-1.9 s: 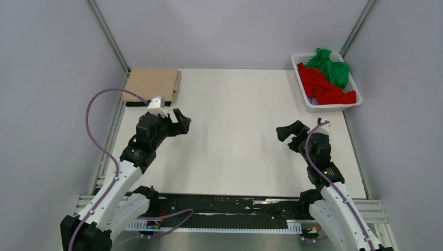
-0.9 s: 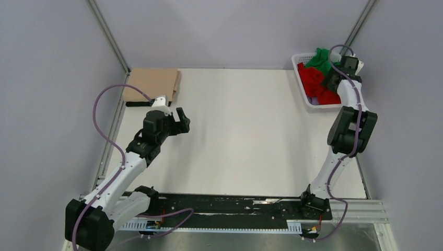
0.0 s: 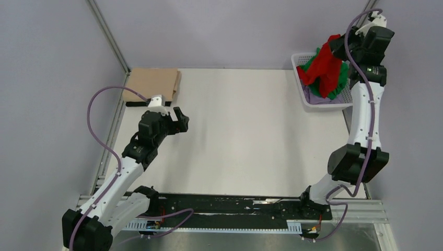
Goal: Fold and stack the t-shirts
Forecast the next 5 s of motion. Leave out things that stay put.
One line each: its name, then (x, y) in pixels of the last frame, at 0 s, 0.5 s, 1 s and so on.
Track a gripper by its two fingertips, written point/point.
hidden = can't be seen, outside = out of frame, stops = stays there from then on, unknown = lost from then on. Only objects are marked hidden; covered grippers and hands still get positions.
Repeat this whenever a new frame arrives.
red t-shirt: (324, 67) (239, 86) (215, 127) (226, 141) (229, 144) (229, 144) (229, 144) (229, 143) (220, 126) (225, 117) (229, 137)
robot's left gripper: (169, 119)/(188, 117) (165, 120)/(183, 117) (155, 126)/(174, 119) (164, 132)/(182, 125) (157, 143)/(172, 133) (165, 138)/(174, 131) (177, 131)/(177, 131) (171, 121)/(171, 121) (158, 99)/(158, 99) (127, 85)/(127, 85) (124, 71)/(124, 71)
robot's right gripper: (331, 43)/(332, 43) (248, 52)/(249, 52) (247, 96)/(249, 96) (273, 120)/(292, 129) (238, 108)/(256, 109) (215, 109)/(232, 106) (216, 113)/(229, 110) (234, 108)/(234, 108) (272, 76)/(272, 76) (322, 63)/(322, 63) (338, 52)/(339, 51)

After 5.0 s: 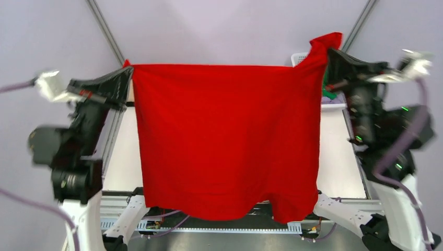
red t-shirt: (229, 139) (230, 144) (230, 148) (230, 148) (230, 144) (232, 129) (232, 127) (232, 127) (232, 127) (233, 127) (235, 128)
robot's left gripper: (131, 63)/(131, 63) (160, 100)/(175, 93) (162, 94)/(178, 86) (187, 115)/(203, 110) (186, 121)/(200, 113) (183, 112)/(195, 101) (182, 114)/(197, 104) (176, 137)/(191, 128) (178, 137)/(193, 128) (174, 139)/(189, 129) (175, 145)/(189, 134)
robot's right gripper: (328, 47)/(328, 47) (262, 89)/(278, 89) (261, 92)/(281, 96) (269, 123)/(286, 131) (266, 111)/(281, 119) (268, 89)/(283, 97) (265, 97)/(283, 103) (271, 134)/(288, 144) (274, 132)/(290, 142) (277, 130)/(292, 141) (286, 130)/(300, 144)

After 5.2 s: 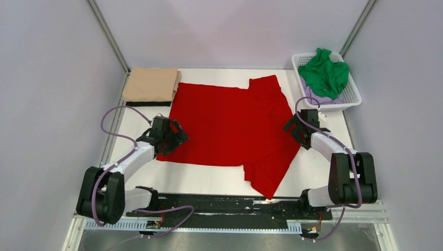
red t-shirt: (236, 129) (236, 129) (236, 129) (236, 129) (236, 130) (235, 132) (234, 134) (233, 133) (231, 129) (230, 122) (231, 119)
robot's left gripper: (174, 148)/(188, 138) (154, 162)/(169, 149) (157, 164)/(166, 155) (162, 156)/(167, 151) (166, 151)/(166, 151) (162, 159)/(162, 159) (161, 160)/(161, 160) (161, 161)/(161, 161) (162, 155)/(162, 155) (165, 140)/(165, 140) (164, 129)/(169, 123)
robot's right gripper: (286, 129)/(301, 142) (293, 123)/(309, 137) (291, 129)/(306, 141) (291, 129)/(307, 142) (287, 133)/(303, 145) (260, 170)/(277, 173) (256, 191)/(268, 191) (263, 190)/(264, 191) (265, 161)/(265, 161) (269, 134)/(270, 134) (268, 116)/(269, 117)

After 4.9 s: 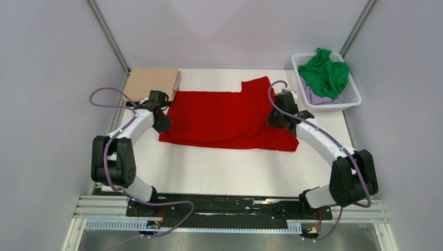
red t-shirt: (231, 119) (231, 119) (231, 119) (231, 119) (231, 119) (233, 123) (239, 137) (243, 147) (242, 146) stops
robot's left gripper: (166, 129)/(166, 129) (157, 117)/(168, 103) (178, 132)/(192, 121) (175, 120)/(189, 110) (166, 113)/(180, 102) (183, 131)/(198, 123) (188, 142)/(204, 135) (183, 167)/(200, 160) (172, 150)/(189, 140) (168, 132)/(183, 121) (168, 124)/(180, 116)
robot's right gripper: (269, 121)/(269, 121) (262, 98)/(278, 106) (248, 123)/(264, 129) (242, 116)/(257, 121) (240, 98)/(255, 103) (258, 125)/(275, 133) (270, 138)/(286, 148) (281, 151)/(298, 164) (254, 149)/(272, 156) (237, 132)/(255, 138) (264, 120)/(282, 129)

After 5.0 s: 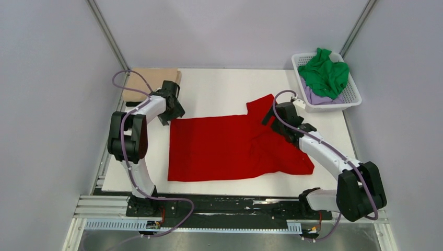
red t-shirt: (239, 144) (239, 144) (239, 144) (239, 144) (239, 144) (239, 144) (239, 144) (239, 145) (239, 147) (239, 154) (238, 156)
robot's left gripper: (168, 123)/(180, 116) (169, 122)/(178, 117) (172, 122)/(175, 120) (174, 126)/(174, 126) (172, 118)/(172, 118) (172, 118)/(172, 118) (172, 117)/(172, 117) (173, 117)/(173, 117) (171, 125)/(171, 125) (170, 142)/(170, 142) (157, 161)/(174, 151)
robot's right gripper: (264, 120)/(282, 129) (270, 125)/(287, 134) (272, 124)/(290, 134) (273, 122)/(291, 132) (262, 94)/(278, 100) (260, 94)/(271, 96) (265, 96)/(271, 97) (271, 100)/(272, 100) (276, 109)/(276, 109) (288, 137)/(289, 138) (282, 147)/(299, 161)

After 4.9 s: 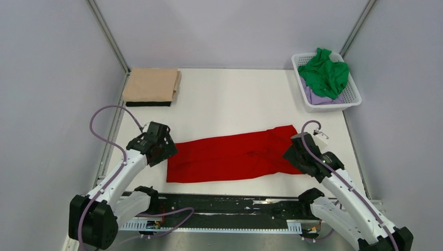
red t-shirt: (238, 156) (238, 156) (238, 156) (236, 157) (236, 157) (230, 144) (234, 133) (237, 131) (238, 130) (238, 130) (236, 134)
robot's left gripper: (160, 161)/(174, 153) (175, 148)/(191, 139) (179, 158)/(196, 149) (174, 153)/(191, 145) (187, 157)/(204, 153) (190, 164)/(207, 161) (226, 170)/(241, 172) (224, 175)/(240, 181) (196, 176)/(213, 180) (204, 174)/(214, 176) (211, 176)/(211, 176)
robot's right gripper: (286, 155)/(296, 163) (268, 134)/(285, 143) (250, 145)/(268, 151) (251, 159)/(267, 164) (264, 153)/(280, 164) (264, 122)/(277, 134) (245, 84)/(258, 92) (245, 79)/(259, 85) (249, 119)/(266, 125) (241, 177)/(252, 180) (247, 189)/(247, 189)

